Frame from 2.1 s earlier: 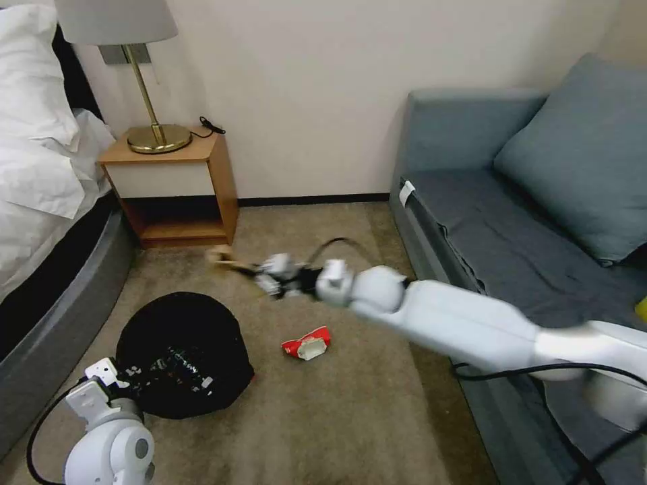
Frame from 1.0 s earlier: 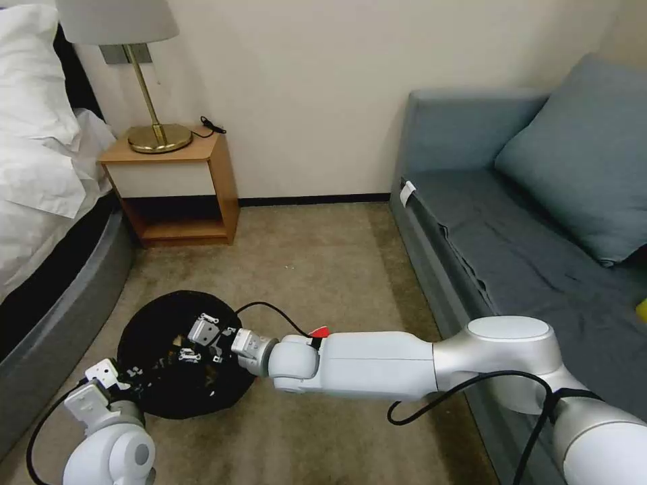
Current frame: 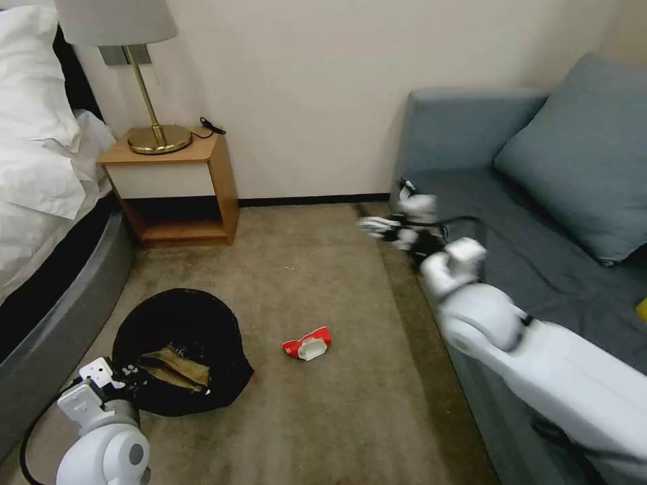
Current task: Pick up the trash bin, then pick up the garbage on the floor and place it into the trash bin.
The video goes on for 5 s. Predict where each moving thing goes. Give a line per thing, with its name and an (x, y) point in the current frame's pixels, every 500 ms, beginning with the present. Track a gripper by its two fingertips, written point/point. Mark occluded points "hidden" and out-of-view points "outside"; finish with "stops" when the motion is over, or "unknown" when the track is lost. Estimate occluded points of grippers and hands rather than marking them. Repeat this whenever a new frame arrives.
crushed red and white paper cup: (307, 345) (307, 345) (307, 347) (307, 380) (307, 388) (307, 388) (307, 388) (308, 389) (306, 386) (303, 382) (300, 379)
robot's right gripper: (414, 185)/(367, 202) (457, 281)/(404, 284) (435, 288)/(384, 293) (428, 289)/(378, 295) (368, 272)/(329, 292) (313, 314)/(295, 350) (315, 340)/(320, 376) (316, 355)/(325, 389) (314, 361)/(323, 393) (313, 372)/(317, 387) (312, 376)/(312, 376)

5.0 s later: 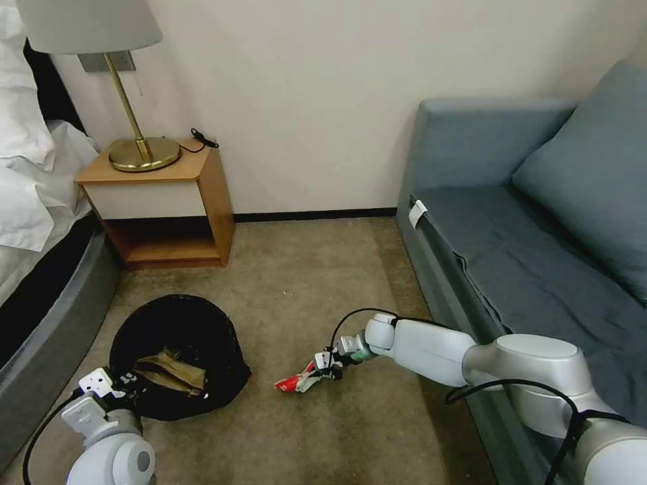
trash bin with black liner: (178, 358) (184, 354) (188, 351) (189, 350) (188, 349) (192, 354) (201, 369) stops
crumpled brown paper: (171, 372) (176, 369) (181, 366) (182, 365) (182, 364) (185, 370) (193, 386) stops
crushed red and white paper cup: (300, 379) (306, 333) (227, 277) (199, 301) (190, 345) (189, 377) (202, 389) stops
robot's left gripper: (122, 374)/(123, 373) (127, 370)/(129, 369) (133, 364)/(135, 363) (133, 363)/(134, 362) (131, 362)/(133, 362) (138, 369)/(140, 368) (149, 394)/(150, 393) (142, 387)/(154, 375) (122, 354)/(163, 334) (123, 329)/(174, 317) (134, 313)/(188, 309)
robot's right gripper: (312, 376)/(312, 376) (321, 335)/(321, 335) (249, 265)/(249, 265) (180, 331)/(180, 332) (189, 324)/(182, 342) (202, 274)/(182, 314) (258, 231)/(231, 272) (293, 218)/(263, 255) (347, 221)/(312, 252) (481, 193)/(424, 207) (513, 252)/(447, 250)

